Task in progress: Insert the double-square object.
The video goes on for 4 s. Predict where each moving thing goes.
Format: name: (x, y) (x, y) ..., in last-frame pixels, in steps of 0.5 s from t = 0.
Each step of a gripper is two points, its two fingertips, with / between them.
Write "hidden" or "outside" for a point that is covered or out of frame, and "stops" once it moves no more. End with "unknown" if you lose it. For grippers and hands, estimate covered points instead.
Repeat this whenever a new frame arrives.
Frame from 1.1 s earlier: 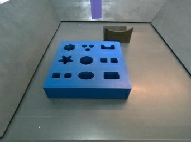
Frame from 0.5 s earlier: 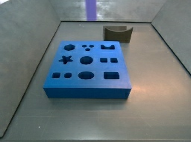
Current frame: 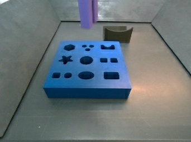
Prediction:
purple double-square peg: (88, 6) (94, 17) (99, 27) (98, 35) (101, 41) (108, 46) (112, 46) (111, 45) (110, 50)
gripper: outside (104, 3)/(90, 1) (105, 20)/(96, 15) (100, 34)/(96, 28) (101, 37)/(101, 31) (111, 46)/(112, 38) (113, 45)/(113, 38) (112, 44)/(111, 37) (112, 49)/(111, 42)

